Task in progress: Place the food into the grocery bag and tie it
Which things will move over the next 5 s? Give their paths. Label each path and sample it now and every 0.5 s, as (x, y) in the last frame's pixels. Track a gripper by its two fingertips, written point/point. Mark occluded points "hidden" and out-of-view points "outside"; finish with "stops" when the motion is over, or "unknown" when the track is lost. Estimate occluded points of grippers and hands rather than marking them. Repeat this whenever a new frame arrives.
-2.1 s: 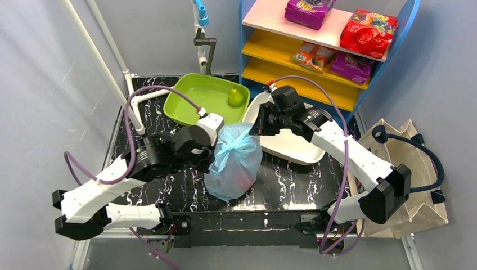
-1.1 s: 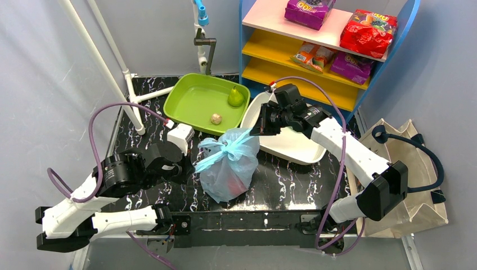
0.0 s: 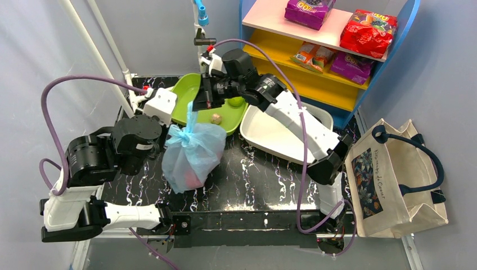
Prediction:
light blue plastic bag: (192, 154) (160, 159) (159, 166) (165, 170) stops
robot's left gripper: (163, 123)/(163, 123) (116, 129)/(116, 129) (115, 145)/(115, 145) (105, 143)/(130, 147) (136, 129)/(165, 143) (199, 118)/(224, 135) (230, 118)/(253, 134) (234, 126)/(257, 141) (232, 131)/(254, 146) (242, 133)/(262, 152) (231, 138)/(251, 156)
robot's right gripper: (190, 108)/(190, 108) (159, 113)/(159, 113) (169, 139)/(171, 139) (175, 135)/(186, 131) (206, 121)/(221, 114) (269, 117)/(293, 112) (344, 144)/(374, 149) (347, 135)/(377, 141) (361, 139)/(391, 147) (365, 150)/(392, 161) (368, 154)/(368, 154)

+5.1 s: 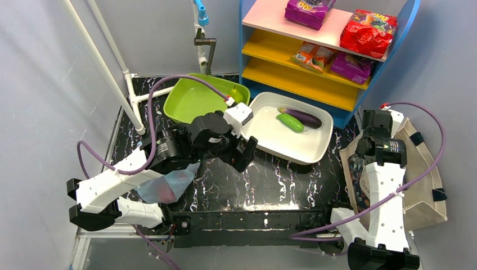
beige canvas tote bag: (394, 178) (387, 171) (395, 155) (342, 138) (284, 153) (255, 166) (249, 173) stops
robot's left gripper: (234, 138)/(254, 156) (228, 140)/(249, 157) (226, 140)/(247, 156) (218, 137)/(240, 152) (207, 136)/(230, 149) (198, 146)/(221, 154) (192, 150)/(215, 157) (183, 154)/(206, 159) (184, 166)/(209, 166) (195, 174)/(217, 169) (220, 172)/(220, 172)
robot's right gripper: (371, 155)/(371, 155) (365, 152)/(365, 152) (385, 134)/(385, 134) (333, 117)/(333, 117) (282, 119)/(282, 119) (253, 132)/(253, 132) (225, 149)/(225, 149) (203, 165)/(214, 160) (207, 151)/(219, 142) (246, 129)/(262, 125) (275, 97)/(295, 98)

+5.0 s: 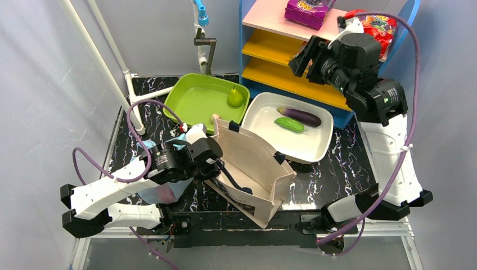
red snack bag: (368, 33) (368, 33) (368, 33) (366, 33) (367, 34) (366, 34) (366, 34) (367, 34) (369, 33) (360, 36) (349, 40)
robot's left gripper: (219, 170)/(219, 170) (210, 170)/(211, 170) (207, 167)/(215, 168) (203, 164)/(214, 166) (199, 162)/(211, 163) (203, 161)/(216, 164) (205, 163)/(219, 166) (198, 165)/(213, 168) (197, 165)/(213, 169) (197, 163)/(214, 167) (198, 161)/(219, 165)
robot's right gripper: (291, 61)/(310, 67) (315, 13)/(331, 24) outside/(339, 9) (323, 2)/(335, 11) (317, 16)/(334, 23) (334, 13)/(355, 21) (348, 38)/(374, 44) (339, 40)/(367, 41) (358, 47)/(363, 47) (361, 49)/(363, 49) (346, 55)/(348, 55)

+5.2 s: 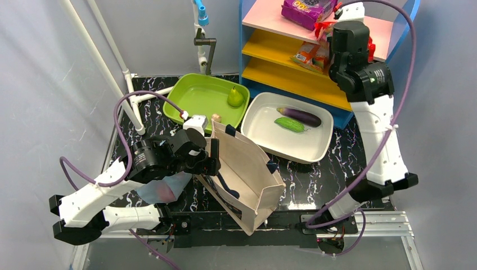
red snack bag: (345, 42) (314, 73) (281, 102) (249, 132) (225, 153) (220, 157) (217, 163) (220, 170) (231, 174) stops
robot's left gripper: (198, 161)/(219, 165) (204, 169)/(218, 170) (218, 169)/(218, 169) (216, 169)/(216, 169) (208, 172)/(208, 172) (205, 172)/(205, 172) (202, 173)/(202, 173) stops
robot's right gripper: (346, 54)/(348, 54) (362, 70)/(364, 70) (327, 97)/(329, 97) (266, 120)/(267, 119) (237, 134)/(238, 133) (225, 138)/(225, 136) (219, 142)/(220, 140) (214, 151)/(222, 141) (220, 139)/(232, 125) (226, 78)/(248, 67) (280, 26)/(302, 29)

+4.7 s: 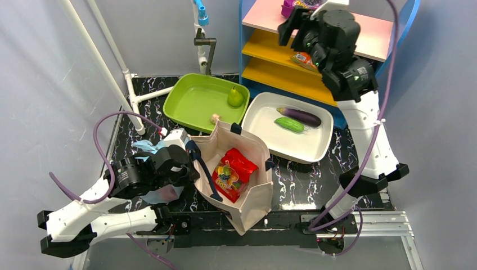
purple snack bag: (309, 10) (309, 10) (309, 10) (308, 10) (307, 12) (307, 13) (306, 19) (308, 28) (309, 38) (301, 43) (286, 71)
robot's left gripper: (200, 174)/(200, 174) (202, 173)/(202, 173) (209, 170)/(209, 170) (209, 165)/(209, 165) stops
robot's right gripper: (279, 26)/(301, 30) (312, 4)/(330, 13) (313, 10)/(326, 21) (310, 11)/(322, 22) (316, 16)/(317, 17) (314, 18)/(314, 18) (310, 24)/(310, 24) (312, 25)/(312, 25) (311, 25)/(311, 25) (307, 31)/(307, 31) (288, 63)/(288, 63)

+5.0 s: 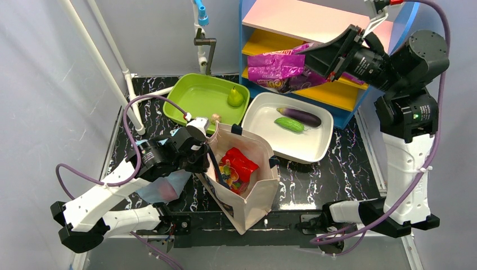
purple snack bag: (287, 70) (269, 92) (260, 125) (250, 151) (245, 171) (243, 180) (242, 183) (240, 186) (239, 187) (236, 188) (234, 189)
robot's left gripper: (209, 163)/(209, 163) (209, 163)/(209, 163) (209, 163)/(209, 163) (208, 163)/(208, 163) (208, 163)/(208, 163) (207, 164)/(207, 164) (203, 166)/(204, 166) (194, 170)/(205, 171) (201, 179)/(205, 179) (205, 177)/(205, 177) (218, 162)/(218, 162)
robot's right gripper: (295, 53)/(295, 53) (275, 80)/(275, 80) (265, 116)/(265, 116) (254, 144)/(254, 144) (249, 166)/(249, 166) (245, 186)/(245, 186) (235, 174)/(243, 168) (257, 140)/(275, 133) (264, 148)/(276, 144) (260, 150)/(260, 150) (246, 154)/(246, 154)

